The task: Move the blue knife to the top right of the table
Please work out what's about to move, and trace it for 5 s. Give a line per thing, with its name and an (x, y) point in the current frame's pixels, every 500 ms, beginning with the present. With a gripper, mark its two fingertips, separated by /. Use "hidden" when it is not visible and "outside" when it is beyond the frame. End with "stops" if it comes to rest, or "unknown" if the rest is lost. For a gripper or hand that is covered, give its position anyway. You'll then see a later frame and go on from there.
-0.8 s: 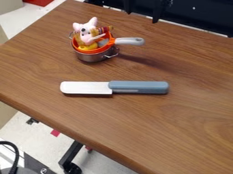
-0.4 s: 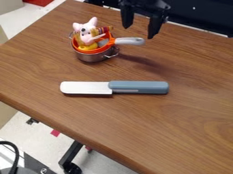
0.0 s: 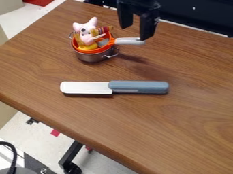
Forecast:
blue-handled toy knife: (114, 88) (114, 88) (114, 88) (114, 88) (114, 88) (111, 90) (106, 66) (124, 46) (141, 25) (146, 24) (143, 35)
black robot gripper: (126, 28)/(145, 40) (126, 47)/(140, 63) (130, 63)/(141, 82) (132, 73)/(141, 93) (133, 80)/(142, 98) (136, 83)/(140, 97) (132, 60)/(135, 73) (147, 44)/(147, 55) (162, 28)/(159, 37) (166, 28)/(161, 37) (162, 39)/(157, 48)

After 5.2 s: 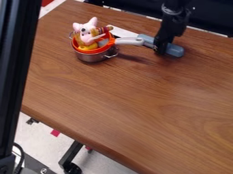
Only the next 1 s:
black robot gripper: (164, 46)/(159, 54) (172, 41)/(162, 54) (172, 30)/(162, 46)

